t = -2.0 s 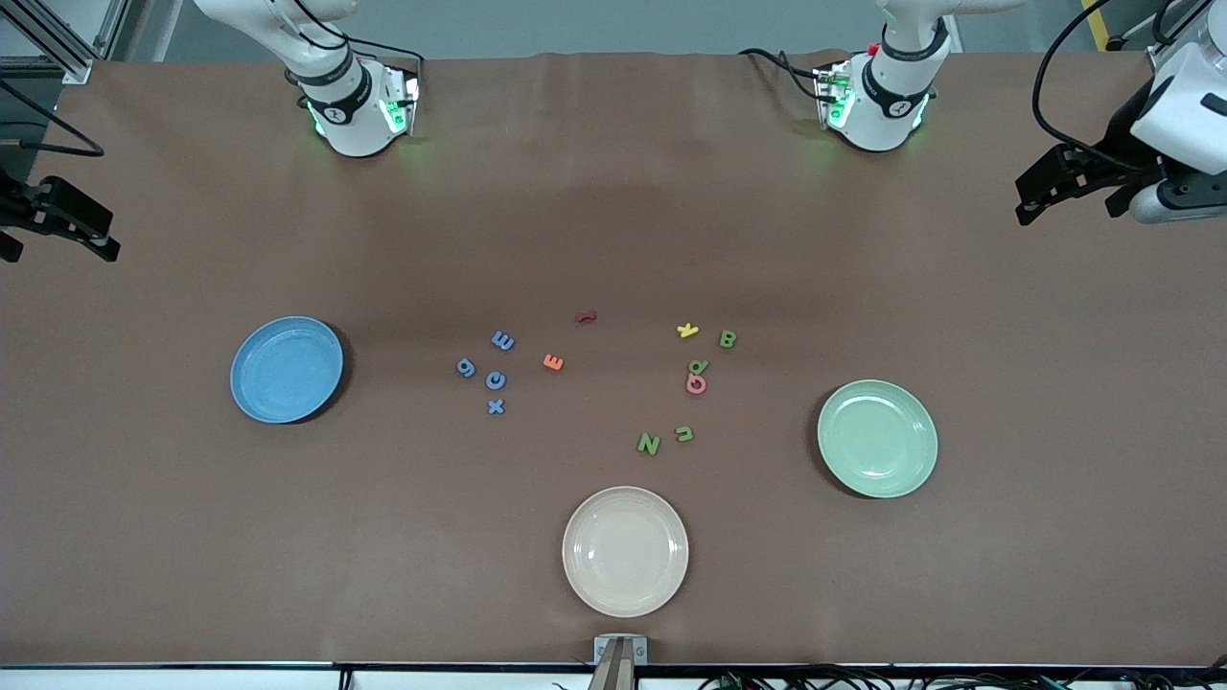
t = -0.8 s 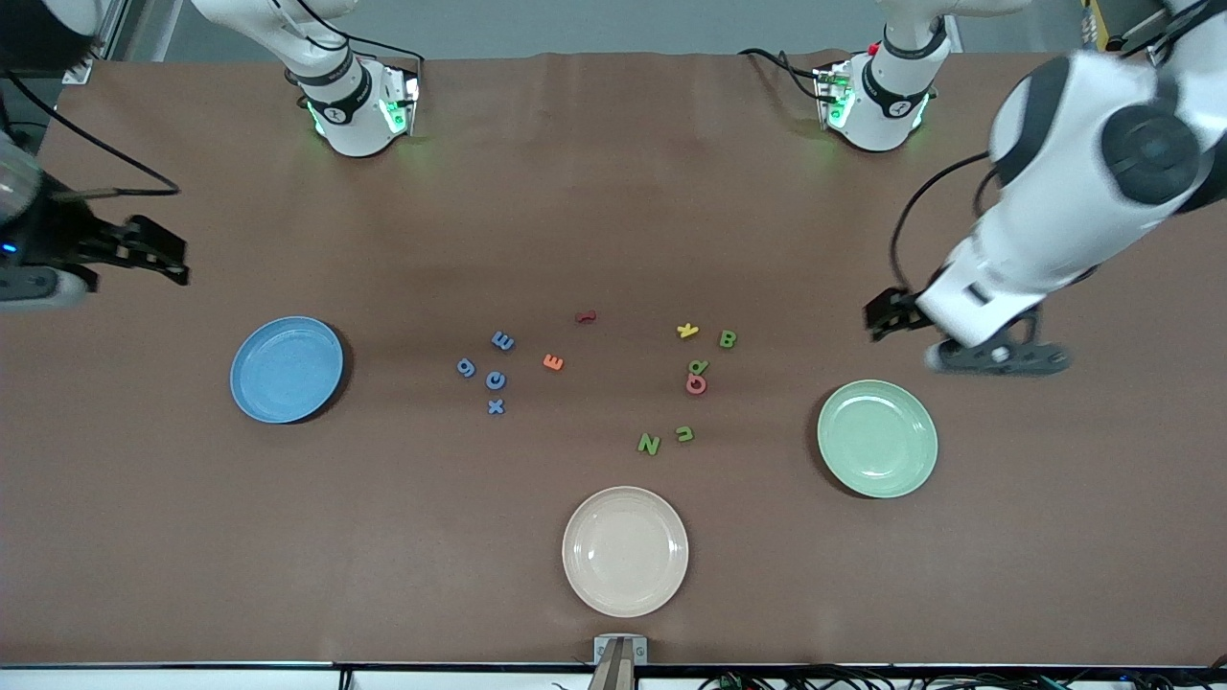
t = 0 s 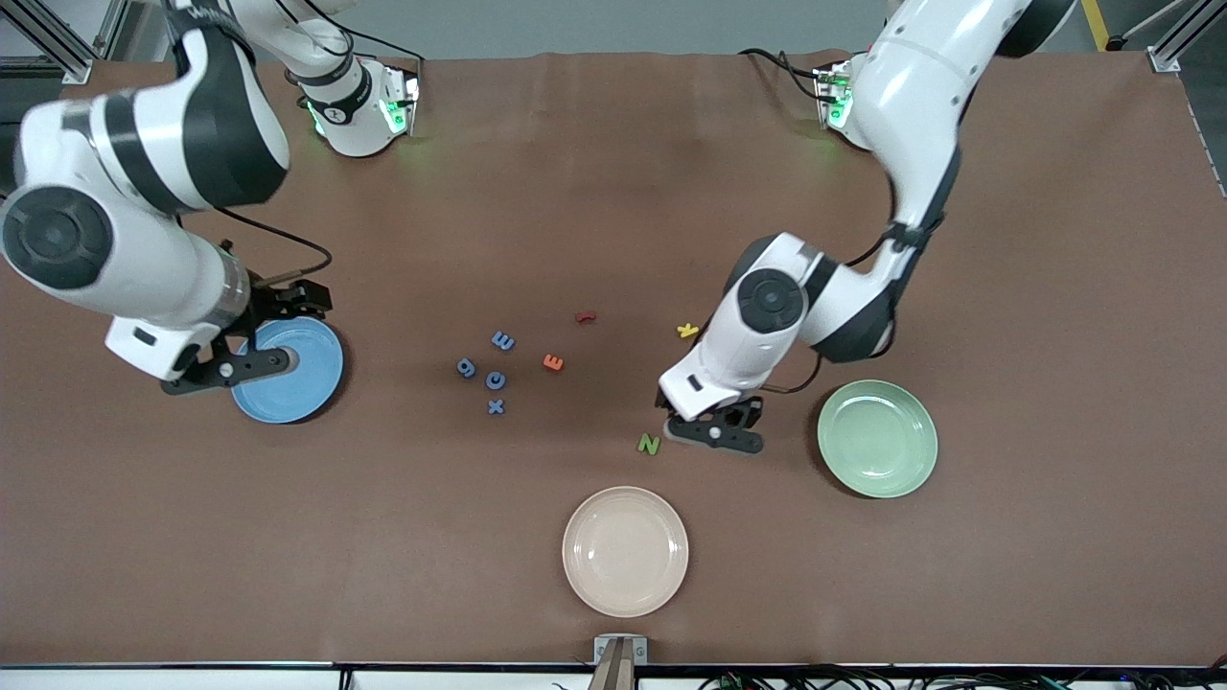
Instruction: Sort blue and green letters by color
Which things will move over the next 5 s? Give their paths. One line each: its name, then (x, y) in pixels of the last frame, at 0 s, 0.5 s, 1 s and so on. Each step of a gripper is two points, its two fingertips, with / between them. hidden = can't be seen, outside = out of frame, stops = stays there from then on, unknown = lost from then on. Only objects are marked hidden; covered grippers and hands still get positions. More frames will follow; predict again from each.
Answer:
green letter N: (648, 443) hidden hidden hidden hidden hidden hidden hidden hidden hidden (878, 422)
robot's left gripper: (669, 417)/(719, 428) (640, 444)/(683, 453) (624, 435)/(664, 445) (627, 441)/(661, 450) (634, 450)/(652, 455) (706, 441)/(727, 443) (856, 433)/(875, 430) (874, 426)/(894, 422) (823, 427)/(875, 420) (692, 399)/(738, 399) (660, 413)/(695, 410)
robot's right gripper: (251, 328)/(320, 312) (344, 350)/(404, 342) (406, 379)/(459, 374) (426, 388)/(475, 384) (436, 374)/(483, 372) (441, 371)/(485, 369) (446, 368)/(478, 366) (451, 368)/(476, 367) (458, 369)/(475, 368) (428, 368)/(446, 368) (314, 369)/(331, 365)

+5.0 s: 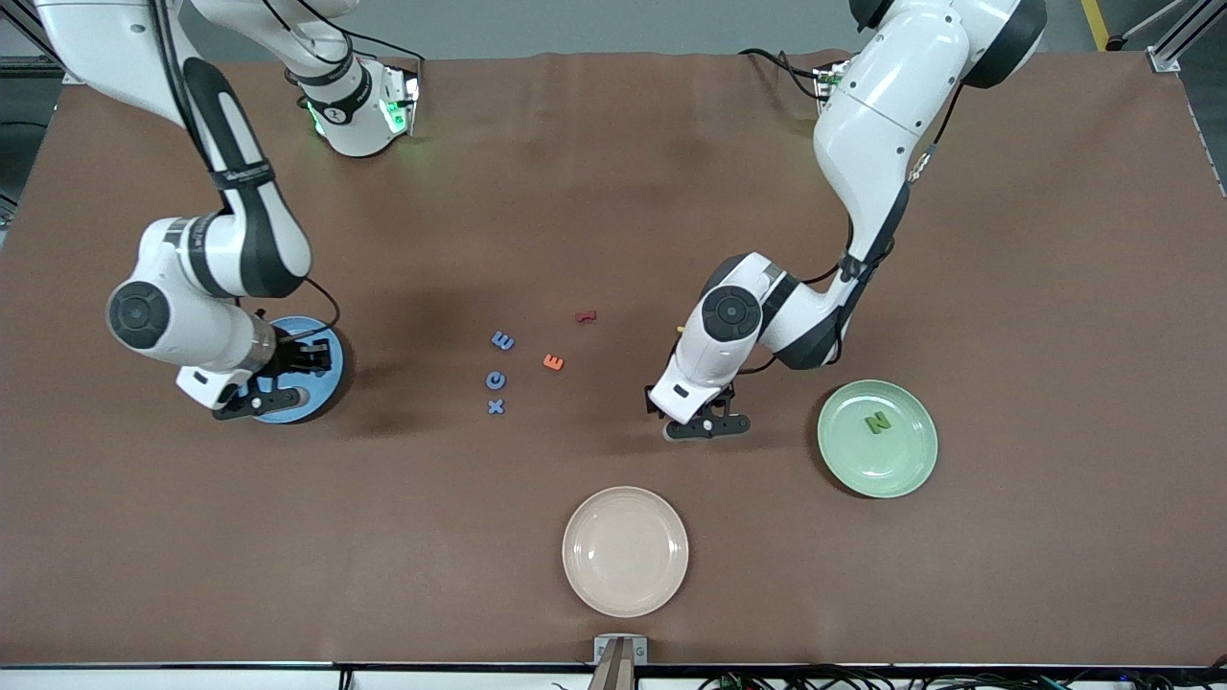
robot's left gripper: (659, 414)/(694, 411) (666, 431)/(695, 423) (670, 434)/(696, 427) (671, 438)/(694, 431) (681, 426)/(696, 420) (768, 432)/(785, 425) (873, 420)/(889, 414) (883, 418)/(899, 413) (876, 425)/(892, 419) (845, 426)/(894, 411) (765, 376)/(812, 372)
robot's right gripper: (310, 369)/(328, 365) (275, 371)/(292, 366) (290, 352)/(306, 347) (283, 353)/(318, 341) (335, 354)/(377, 345) (419, 337)/(463, 343) (472, 325)/(512, 340) (489, 330)/(525, 345) (495, 334)/(521, 345) (499, 337)/(517, 345) (479, 341)/(497, 349)

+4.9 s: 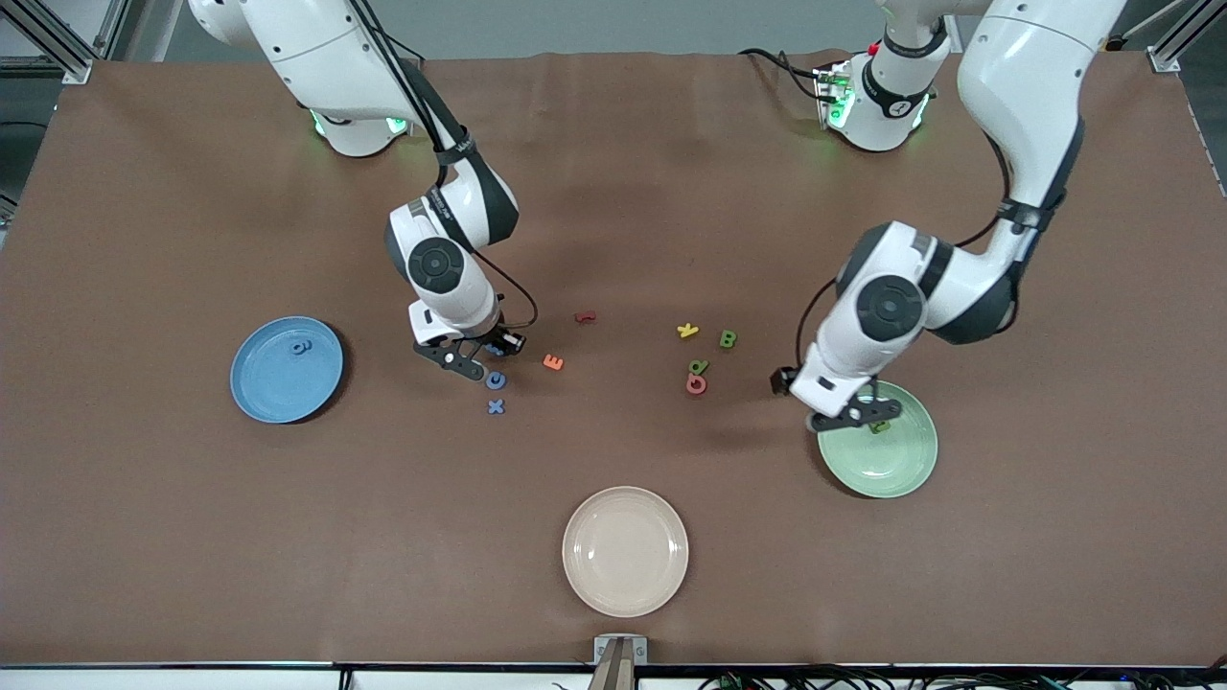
green letter B: (729, 339) hidden hidden hidden hidden hidden hidden (906, 421) (892, 424) (885, 427) hidden
robot's left gripper: (784, 389)/(834, 380) (726, 350)/(766, 354) (711, 335)/(742, 340) (713, 334)/(739, 338) (723, 344)/(738, 346) (805, 382)/(822, 382) (915, 407)/(932, 407) (897, 414)/(913, 414) (882, 420)/(898, 421) (875, 422)/(891, 423) (859, 425)/(905, 427)
robot's right gripper: (490, 341)/(508, 349) (421, 349)/(441, 355) (343, 363)/(363, 365) (312, 359)/(332, 359) (303, 360)/(323, 359) (299, 361)/(320, 361) (294, 361)/(326, 360) (336, 361)/(369, 363) (429, 361)/(461, 369) (478, 375)/(509, 383) (484, 380)/(512, 387)

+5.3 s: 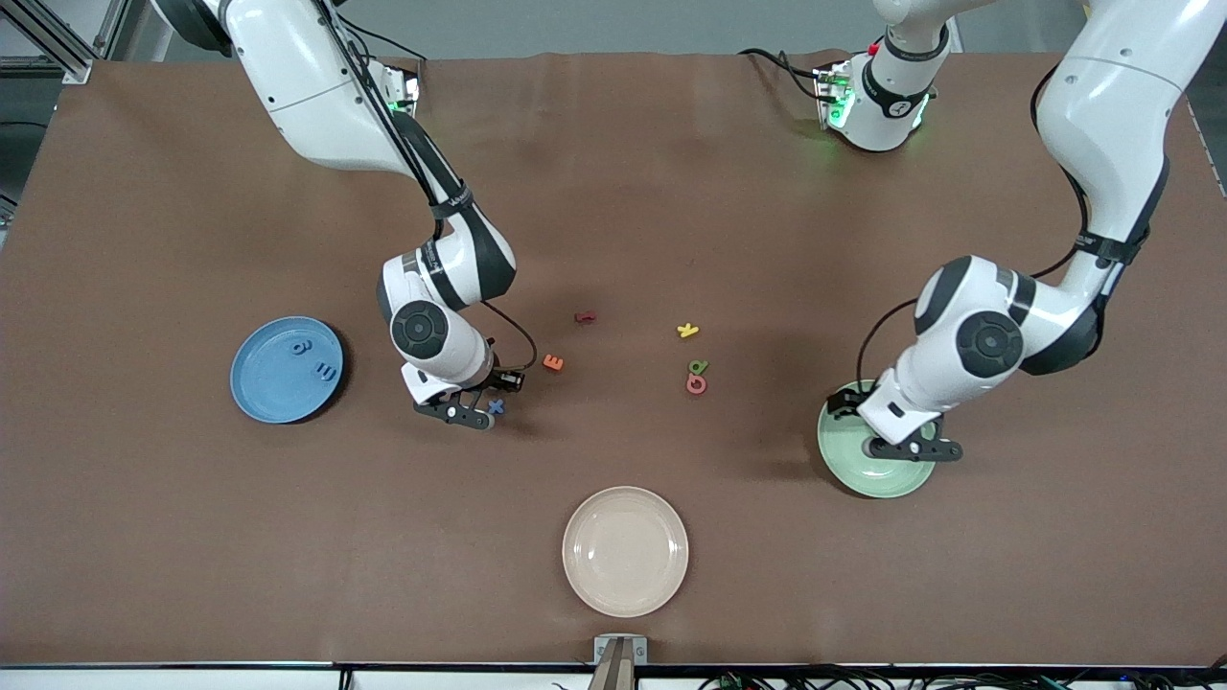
robot's left gripper: (838, 415)/(892, 418) (743, 375)/(795, 370) (698, 364)/(741, 364) (675, 361)/(711, 369) (678, 362)/(707, 369) (682, 365)/(706, 371) (694, 371)/(701, 372) (719, 389)/(724, 390) (807, 411)/(813, 411) (901, 424)/(907, 424) (885, 420)/(900, 421)
robot's right gripper: (487, 380)/(511, 386) (490, 381)/(507, 385) (482, 373)/(499, 377) (408, 361)/(426, 362) (312, 374)/(330, 372) (248, 387)/(267, 383) (239, 373)/(257, 369) (251, 365)/(269, 362) (238, 368)/(280, 358) (283, 369)/(333, 365) (391, 366)/(442, 367)

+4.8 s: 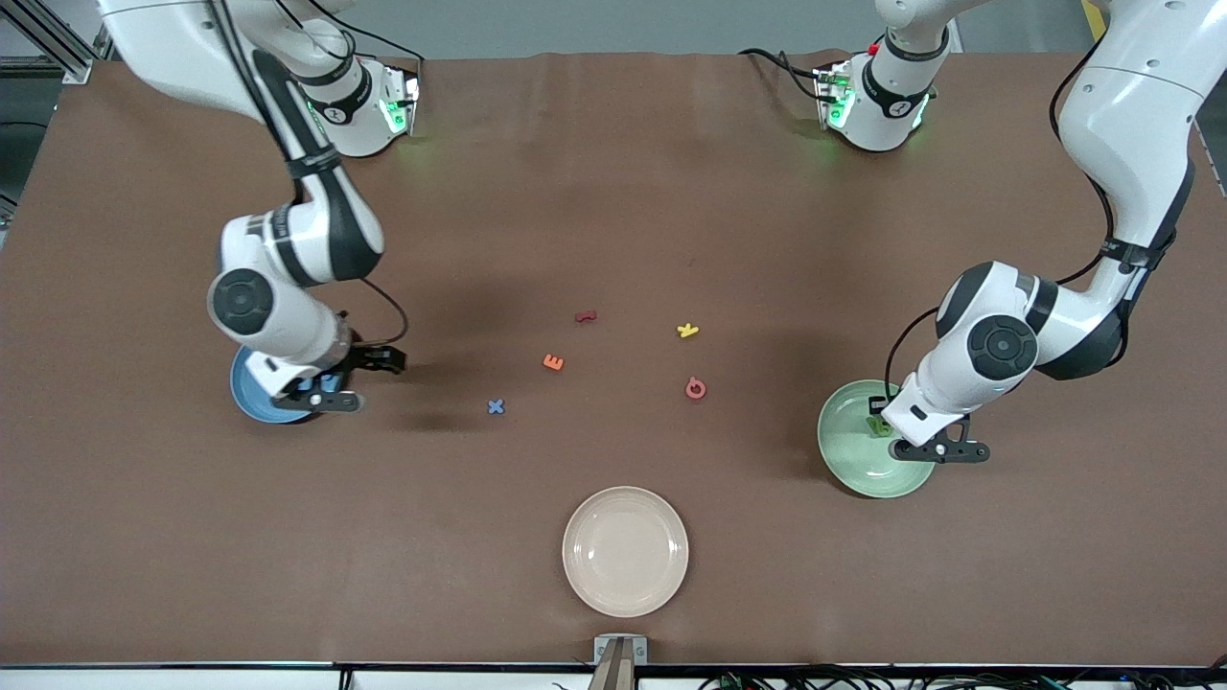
blue letter x: (497, 406) (497, 406) (497, 406) hidden hidden hidden hidden hidden hidden hidden (291, 397)
robot's left gripper: (891, 421)/(899, 421) (877, 422)/(915, 423) (927, 429)/(993, 427) (997, 388)/(1080, 383) (1013, 338)/(1102, 330) (1042, 289)/(1123, 280) (1059, 272)/(1139, 261) (1042, 273)/(1123, 265) (1042, 277)/(1122, 268) (1042, 281)/(1122, 272) (1051, 283)/(1131, 273)
robot's right gripper: (345, 367)/(396, 369) (426, 379)/(476, 378) (448, 407)/(498, 404) (475, 409)/(515, 406) (485, 410)/(512, 408) (490, 410)/(504, 409) (458, 399)/(473, 398) (322, 400)/(337, 396) (264, 398)/(278, 394) (273, 395)/(287, 391) (256, 401)/(295, 388)

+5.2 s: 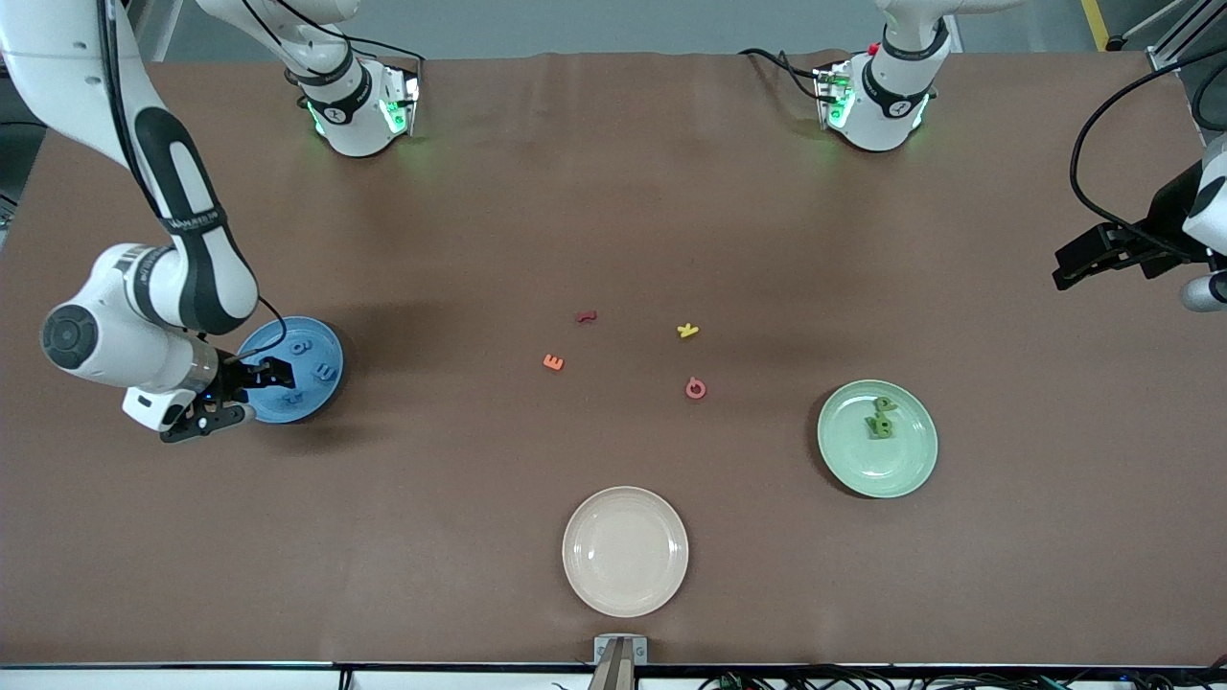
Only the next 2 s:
robot's left gripper: (1059, 284)/(1139, 273) (1028, 294)/(1106, 286) (1037, 277)/(1117, 269) stops
robot's right gripper: (248, 396)/(291, 383) (204, 319)/(262, 311) (98, 287)/(171, 279) (68, 290)/(146, 284) (58, 278)/(136, 273)

